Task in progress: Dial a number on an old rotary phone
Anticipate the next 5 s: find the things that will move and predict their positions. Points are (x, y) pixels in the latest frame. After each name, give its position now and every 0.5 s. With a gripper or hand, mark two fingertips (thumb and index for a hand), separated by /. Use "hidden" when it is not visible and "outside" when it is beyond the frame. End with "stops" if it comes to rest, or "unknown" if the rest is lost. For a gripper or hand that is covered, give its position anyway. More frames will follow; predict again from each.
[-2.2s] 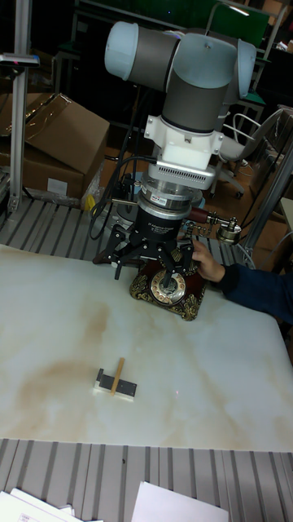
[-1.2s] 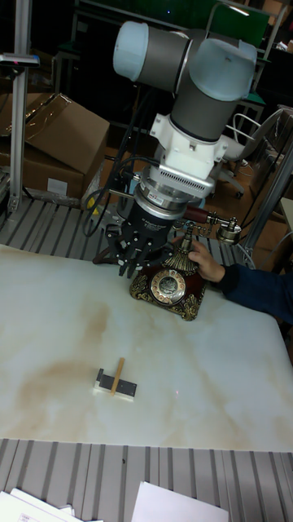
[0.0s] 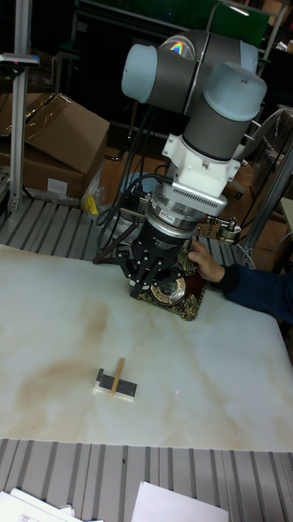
black two-finger gripper: (132, 296)/(136, 297) (134, 295)/(138, 296) (138, 297)/(141, 298) (144, 305)/(148, 306) (143, 308)/(147, 310) (139, 313)/(143, 314) (126, 331)/(139, 335) (116, 351)/(133, 356) (111, 373)/(127, 378) (108, 383)/(124, 387) (106, 387)/(122, 391)

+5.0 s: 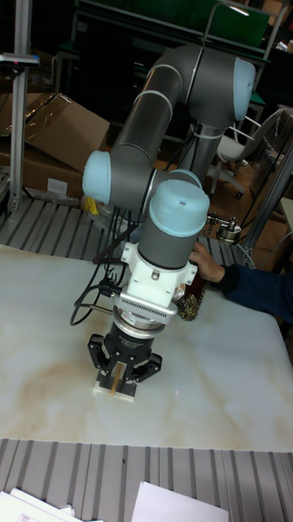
wooden stick: (118, 377) (118, 377) (118, 377) (118, 377) (118, 377) (118, 377) (115, 370) (113, 363) (111, 357) (129, 335) (146, 316)
black two-finger gripper: (106, 387)/(122, 391) (105, 390)/(121, 395) (104, 393)/(119, 399) (104, 394)/(119, 400) (104, 396)/(117, 401) (104, 397)/(116, 402) (102, 391)/(113, 395) (100, 385)/(110, 388) (98, 378)/(107, 382) (116, 357)/(125, 360) (133, 337)/(142, 341)
human hand: (189, 255)/(169, 244) (189, 255)/(169, 244) (189, 256)/(169, 244) (189, 256)/(169, 244) (189, 256)/(169, 244) (190, 256)/(169, 244) (190, 258)/(169, 245) (190, 260)/(169, 245) (190, 261)/(169, 246) (190, 263)/(167, 247) (190, 264)/(165, 248)

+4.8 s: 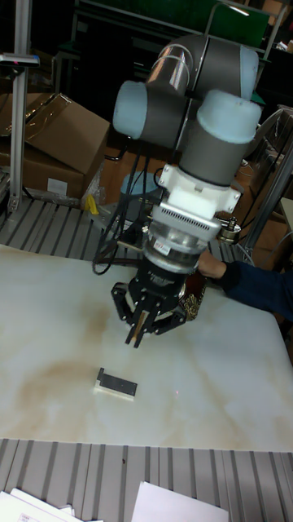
wooden stick: (140, 322) (154, 307) (166, 295) (168, 294) (170, 292) (172, 287) (173, 283) (172, 281) (173, 278) (175, 276) (176, 275)
black two-finger gripper: (127, 344)/(136, 347) (142, 327)/(150, 331) (153, 314)/(162, 317) (155, 313)/(163, 317) (158, 311)/(165, 314) (161, 305)/(169, 308) (161, 300)/(169, 303) (161, 298)/(168, 301) (161, 295)/(169, 298) (163, 293)/(170, 296) (165, 291)/(172, 295)
human hand: (190, 264)/(166, 248) (190, 264)/(164, 249) (190, 265)/(163, 249) (192, 266)/(164, 249) (192, 266)/(165, 250) (193, 266)/(165, 250) (193, 267)/(166, 251) (195, 265)/(166, 251) (198, 263)/(167, 251) (199, 267)/(167, 252) (201, 272)/(167, 253)

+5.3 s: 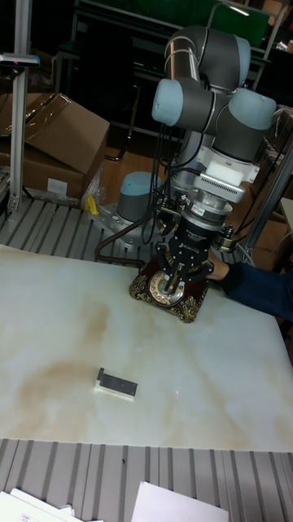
wooden stick: (177, 274) (175, 274) (173, 273) (172, 273) (172, 275) (172, 278) (173, 279) (174, 278) (175, 276) (176, 275) (178, 275)
black two-finger gripper: (166, 290)/(173, 294) (164, 290)/(171, 293) (162, 289)/(169, 292) (161, 289)/(168, 292) (161, 291)/(168, 294) (161, 295)/(168, 298) (162, 295)/(169, 298) (162, 293)/(170, 297) (163, 292)/(170, 295) (164, 291)/(172, 295) (165, 291)/(173, 295)
human hand: (201, 274)/(167, 253) (201, 274)/(167, 253) (200, 274)/(167, 253) (199, 272)/(167, 252) (196, 265)/(167, 249) (195, 262)/(167, 248) (196, 262)/(167, 247) (196, 262)/(168, 247) stops

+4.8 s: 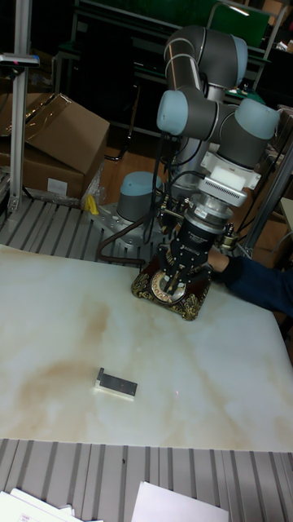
wooden stick: (177, 274) (179, 275) (182, 276) (184, 277) (183, 282) (183, 284) (183, 286) (183, 288) stops
black two-finger gripper: (165, 291)/(172, 294) (167, 291)/(174, 295) (170, 292)/(177, 296) (172, 293)/(179, 297) (171, 297)/(179, 301) (171, 299)/(178, 303) (170, 301)/(177, 305) (170, 303)/(177, 307) stops

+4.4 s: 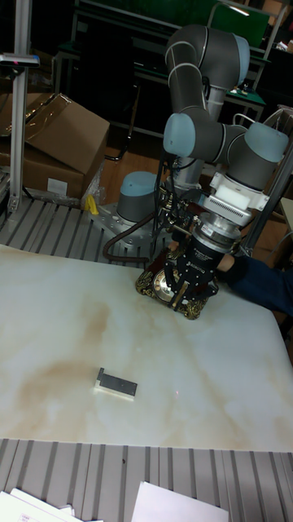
wooden stick: (182, 292) (182, 289) (182, 287) (179, 276) (176, 268) (172, 277) (167, 286) (164, 291) (167, 290) (166, 296) (167, 299)
black two-finger gripper: (168, 307)/(176, 311) (169, 305)/(176, 308) (169, 302)/(177, 306) (166, 292)/(173, 296) (163, 283)/(170, 287) (159, 293)/(166, 297) (154, 303)/(162, 307) (152, 309)/(159, 312) (155, 308)/(162, 311) (155, 314)/(162, 317) (155, 318)/(163, 321)
human hand: (202, 261)/(169, 247) (202, 261)/(169, 247) (202, 261)/(169, 247) (200, 261)/(168, 247) (198, 261)/(167, 247) (197, 261)/(167, 247) (196, 262)/(166, 246) (196, 262)/(166, 246) (196, 262)/(166, 246) (197, 262)/(166, 246) (198, 263)/(171, 248)

